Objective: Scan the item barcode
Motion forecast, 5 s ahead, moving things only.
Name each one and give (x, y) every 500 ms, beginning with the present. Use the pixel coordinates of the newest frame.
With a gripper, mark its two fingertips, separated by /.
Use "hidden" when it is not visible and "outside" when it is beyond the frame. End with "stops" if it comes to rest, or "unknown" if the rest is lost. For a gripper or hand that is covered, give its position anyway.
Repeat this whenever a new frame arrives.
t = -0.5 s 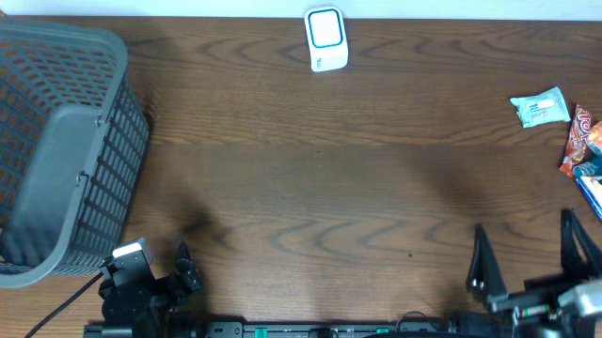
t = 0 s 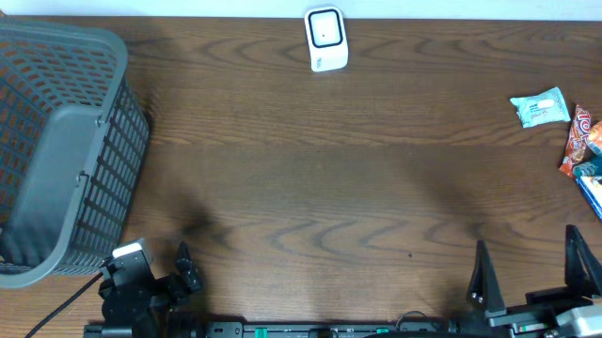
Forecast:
robot's left gripper: (132, 257)/(183, 242) (132, 258)/(183, 242) (132, 257)/(183, 242) (132, 258)/(183, 242) (132, 258)/(183, 242) (132, 257)/(183, 242) (142, 200)/(192, 191) (157, 193)/(207, 191) stops
robot's right gripper: (487, 236)/(569, 223) (537, 242)/outside (531, 213)/outside (484, 178)/(531, 194) (485, 186)/(518, 213) stops

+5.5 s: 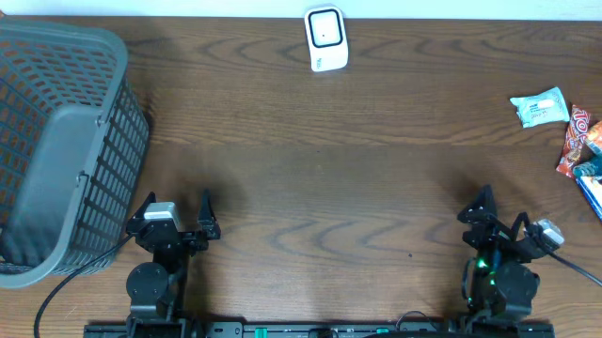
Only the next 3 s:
robot's right gripper: (488, 186)/(522, 212) (463, 186)/(510, 199) (457, 188)/(508, 196) stops

